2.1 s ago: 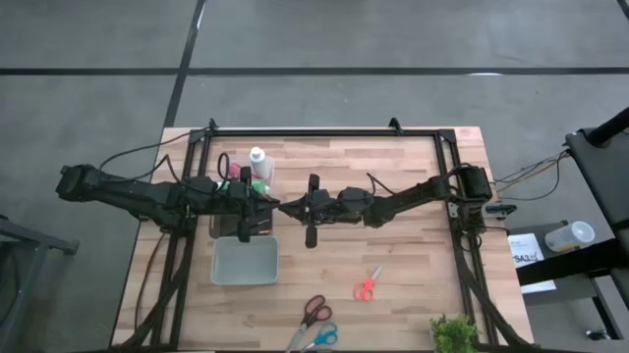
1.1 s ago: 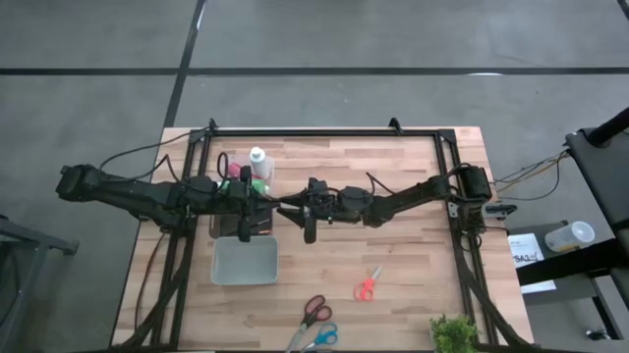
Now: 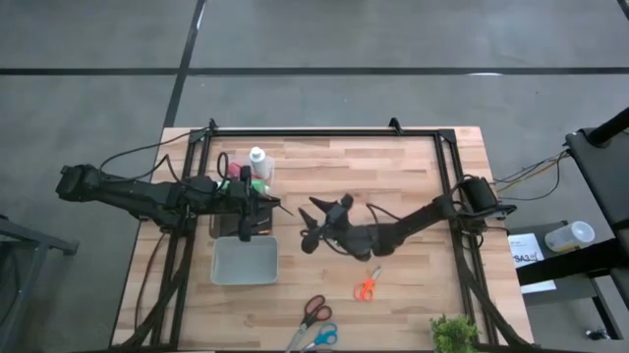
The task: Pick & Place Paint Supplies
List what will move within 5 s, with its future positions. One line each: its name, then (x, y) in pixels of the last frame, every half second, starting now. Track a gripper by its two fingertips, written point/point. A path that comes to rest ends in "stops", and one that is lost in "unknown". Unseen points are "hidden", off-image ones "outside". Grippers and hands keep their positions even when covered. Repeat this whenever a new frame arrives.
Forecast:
thin black paintbrush: (276, 203) (263, 198) (246, 197) hidden hidden hidden hidden (246, 207) stops
robot's left gripper: (280, 203)/(280, 203) (266, 199)/(266, 200) (241, 211)/(241, 211) (237, 219)/(237, 221) (238, 221)/(238, 223) (247, 218)/(248, 221) (266, 201)/(266, 204) (258, 212)/(257, 216) (265, 216)/(265, 220) (265, 216)/(265, 220) (267, 223)/(267, 227)
robot's right gripper: (298, 208)/(308, 199) (305, 206)/(316, 197) (306, 202)/(317, 193) (307, 194)/(318, 187) stops

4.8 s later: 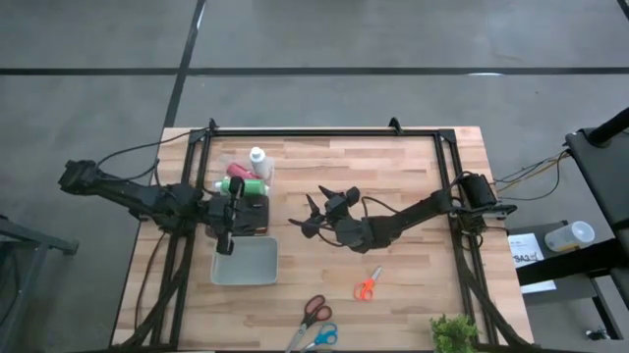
robot's left gripper: (267, 219)/(266, 223) (267, 226)/(266, 229) (267, 226)/(266, 229) (266, 226)/(266, 229) (265, 227)/(264, 231) (265, 227)/(264, 231) (266, 221)/(265, 224) (250, 236)/(248, 239) (246, 207)/(245, 211) (232, 200)/(232, 204) (231, 201)/(231, 204)

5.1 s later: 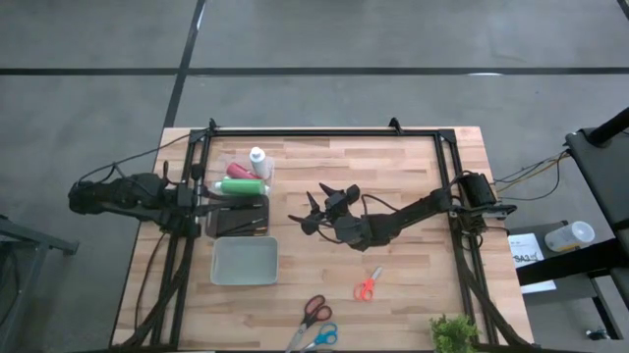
robot's right gripper: (307, 192)/(318, 185) (307, 192)/(318, 185) (303, 216)/(310, 205) (313, 251)/(310, 237) (318, 257)/(315, 244) (319, 281)/(316, 268) (319, 304)/(315, 290) (312, 303)/(307, 290) (310, 298)/(306, 285) (312, 304)/(308, 291) (308, 288)/(305, 275)

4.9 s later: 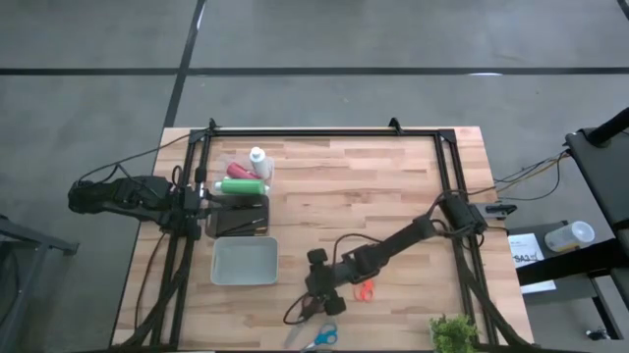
large black and red scissors: (307, 315) (302, 303) (299, 295) (296, 298) (268, 293) (248, 273) (247, 268) (252, 266) (255, 265) stops
robot's right gripper: (309, 293)/(305, 280) (309, 279)/(307, 270) (309, 276)/(309, 275) (308, 282)/(308, 281) (284, 277)/(284, 276) (265, 255)/(265, 254) (262, 251)/(262, 250) (264, 250)/(264, 249) (265, 251)/(265, 250) (263, 254)/(264, 247) (275, 286)/(274, 279)

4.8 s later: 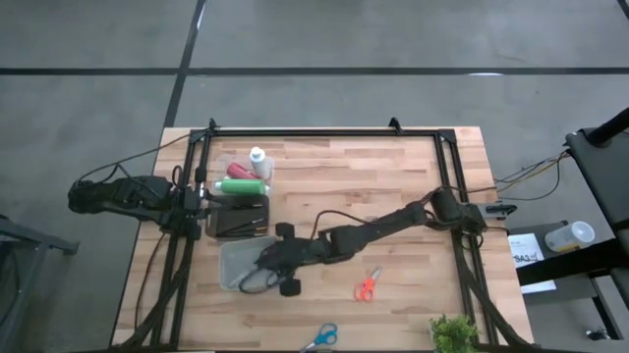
small blue scissors: (322, 337) (322, 337) (322, 337) (322, 337) (322, 337) (322, 337) (322, 336) (318, 321) (314, 306) (311, 303) (309, 302)
robot's right gripper: (263, 266)/(263, 259) (295, 300)/(293, 292) (321, 304)/(321, 296) (324, 308)/(323, 300) (330, 324)/(329, 316) (330, 327)/(330, 319) (330, 324)/(330, 316) (327, 312)/(327, 305) (317, 288)/(318, 281) (315, 289)/(316, 282) (316, 290)/(316, 289)

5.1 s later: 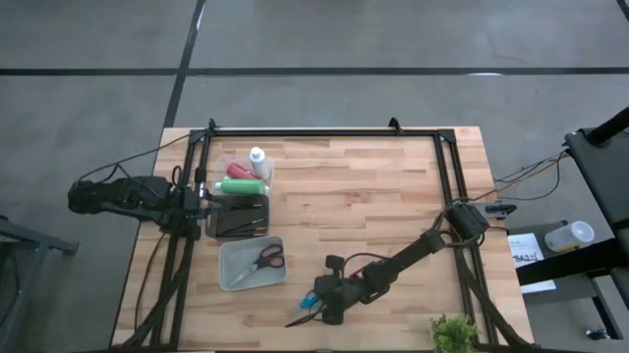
small blue scissors: (309, 302) (312, 308) (284, 286) (272, 274) (265, 265) (265, 265) (264, 267) (263, 269) (266, 271) (269, 276) (269, 277)
robot's right gripper: (316, 290)/(316, 289) (315, 294)/(315, 294) (294, 275)/(294, 274) (269, 248)/(269, 247) (271, 250)/(271, 250) (271, 250)/(271, 250) (270, 255)/(270, 254) (270, 252)/(269, 252) (270, 253)/(270, 250) (271, 259)/(271, 253) (309, 275)/(308, 269)

